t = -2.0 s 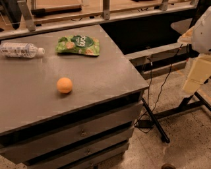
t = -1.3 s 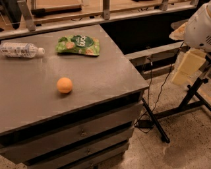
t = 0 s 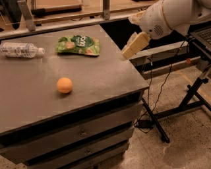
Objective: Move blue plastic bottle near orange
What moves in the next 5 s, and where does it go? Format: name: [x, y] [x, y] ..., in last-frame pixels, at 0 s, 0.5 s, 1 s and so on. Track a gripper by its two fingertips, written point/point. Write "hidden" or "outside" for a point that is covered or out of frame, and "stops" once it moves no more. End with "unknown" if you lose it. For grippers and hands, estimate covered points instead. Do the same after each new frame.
robot gripper with yellow fingers: [121, 59]/[129, 19] [111, 59]/[121, 20] [89, 59]/[100, 24] [73, 56]/[83, 24] [62, 55]/[73, 25] [53, 55]/[66, 26] [47, 55]/[62, 27] [37, 57]/[50, 31] [33, 58]/[47, 33] [29, 60]/[43, 35] [25, 58]/[37, 40]

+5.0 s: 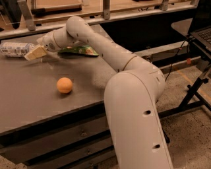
clear plastic bottle with blue label: [21, 50] [21, 50] [22, 50] [25, 50] [34, 55] [43, 58] [48, 55] [57, 54] [67, 57] [73, 62] [73, 65]
robot gripper with yellow fingers: [25, 58]/[37, 40] [27, 54]/[32, 44] [28, 53]/[33, 44] [32, 53]/[37, 43] [41, 60]/[47, 49] [49, 63]/[56, 52] [54, 61]/[61, 49] [64, 60]/[70, 49] [75, 62]/[81, 51] [83, 67]/[87, 55] [83, 69]/[88, 58]

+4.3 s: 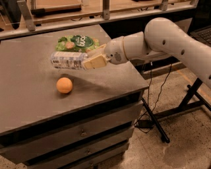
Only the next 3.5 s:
clear plastic bottle with blue label: [73, 61] [73, 64] [73, 67] [73, 69] stops
robot gripper with yellow fingers: [83, 66]/[87, 54] [83, 68]/[87, 57] [83, 71]/[88, 60] [83, 74]/[89, 61] [83, 77]/[93, 58] [84, 81]/[97, 55] [88, 79]/[105, 49] [92, 73]/[116, 40]

